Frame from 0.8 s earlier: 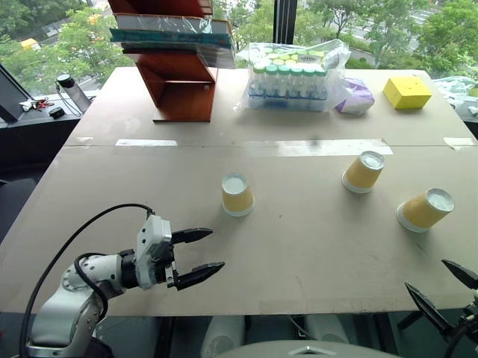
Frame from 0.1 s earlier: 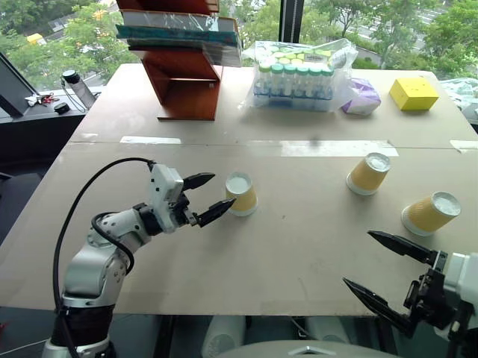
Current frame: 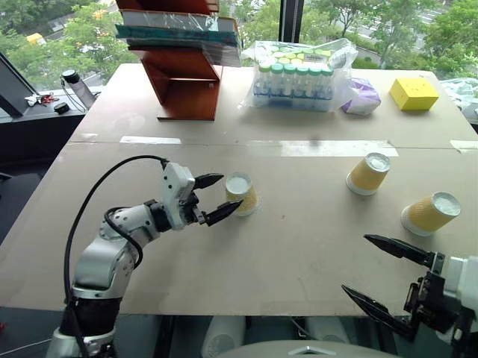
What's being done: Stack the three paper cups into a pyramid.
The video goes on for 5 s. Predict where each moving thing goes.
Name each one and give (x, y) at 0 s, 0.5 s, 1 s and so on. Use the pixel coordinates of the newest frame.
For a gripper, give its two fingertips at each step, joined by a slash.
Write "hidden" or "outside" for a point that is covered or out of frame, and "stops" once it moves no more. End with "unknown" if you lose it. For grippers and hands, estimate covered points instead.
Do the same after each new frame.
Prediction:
yellow paper cup: (240, 195) (251, 193) (262, 192) (270, 199) (267, 202) stops
yellow paper cup: (427, 212) (427, 212) (427, 212) (427, 212) (427, 212) (427, 212) (428, 209) (425, 203) (374, 193) (293, 181) (292, 185)
left gripper: (224, 175)/(243, 200) (242, 175)/(258, 199) (260, 175)/(273, 198) (267, 182)/(276, 206) (256, 185)/(261, 213) (259, 186)/(259, 224) (269, 182)/(269, 225) (260, 179)/(264, 221) (236, 179)/(244, 214) (215, 184)/(222, 213) (202, 194)/(206, 225)
right gripper: (341, 284)/(364, 236) (342, 284)/(368, 238) (343, 284)/(372, 241) (349, 271)/(386, 236) (369, 239)/(417, 218) (407, 212)/(451, 209) (423, 196)/(457, 201) (418, 191)/(448, 190) (369, 187)/(393, 172) (288, 181)/(303, 152) (286, 184)/(300, 158)

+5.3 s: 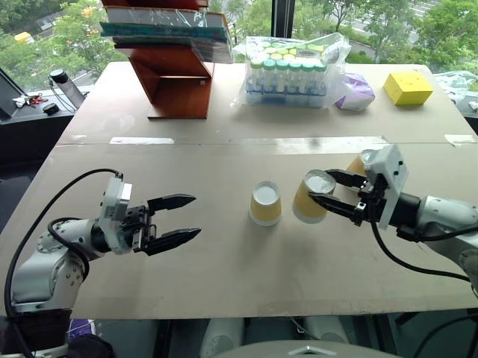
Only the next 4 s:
yellow paper cup: (314, 196) (299, 206) stops
yellow paper cup: (364, 172) (364, 172) (364, 172) (364, 172) (364, 172) (351, 166) (289, 174) (288, 183) (291, 182)
left gripper: (196, 198)/(201, 229) (195, 199)/(199, 231) (200, 193)/(204, 226) (207, 183)/(212, 217) (215, 173)/(220, 207) (218, 167)/(226, 200) (216, 169)/(225, 200) (219, 173)/(228, 203) (218, 191)/(231, 218)
right gripper: (308, 194)/(323, 171) (292, 204)/(308, 183) (305, 195)/(322, 177) (328, 180)/(348, 167) (350, 165)/(373, 156) (342, 161)/(364, 149) (279, 175)/(299, 147) (279, 183)/(296, 152) (310, 178)/(334, 138)

